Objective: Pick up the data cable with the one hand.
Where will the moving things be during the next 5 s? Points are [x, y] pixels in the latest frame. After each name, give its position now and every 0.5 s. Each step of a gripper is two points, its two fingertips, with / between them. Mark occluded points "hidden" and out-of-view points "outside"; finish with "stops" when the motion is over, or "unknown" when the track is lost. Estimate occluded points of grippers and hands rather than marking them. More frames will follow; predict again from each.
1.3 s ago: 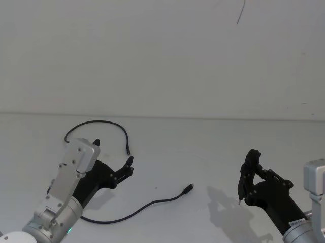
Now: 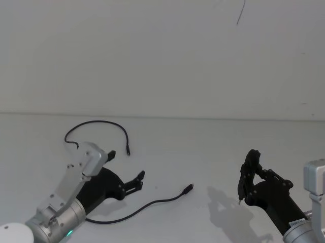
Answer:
black data cable: [110, 174] [110, 174] [110, 174] [109, 174] [109, 173] [108, 170] [105, 167] [97, 169] [94, 169] [92, 170] [91, 171]
black voltage tester pen: [247, 174] [247, 174] [247, 174] [247, 174] [247, 174] [247, 174] [247, 174] [247, 174] [236, 163] [225, 152] [209, 145]
left gripper: [114, 151]/[143, 172] [131, 172]/[154, 197] [142, 187]/[159, 214] [143, 193]/[156, 215] [144, 197]/[150, 209] [144, 197]/[145, 201] [135, 191]/[136, 196] [120, 193]/[121, 198] [116, 194]/[117, 199] [112, 194]/[113, 199] [111, 194]/[112, 199]
right gripper: [244, 172]/[252, 163] [244, 172]/[252, 163] [244, 172]/[252, 163] [244, 172]/[252, 163] [244, 172]/[252, 163] [244, 172]/[252, 163] [244, 172]/[252, 163] [244, 172]/[252, 163] [233, 161]/[242, 152] [223, 149]/[231, 141] [209, 143]/[216, 134]

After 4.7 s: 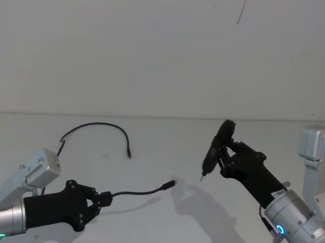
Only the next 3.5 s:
black voltage tester pen: [218, 147] [206, 144] [201, 146] [199, 149] [197, 150] [196, 149] stops
right gripper: [216, 144]/[224, 136] [205, 143]/[213, 133] [201, 144]/[209, 135] [199, 147]/[207, 139] [198, 149]/[205, 140] stops

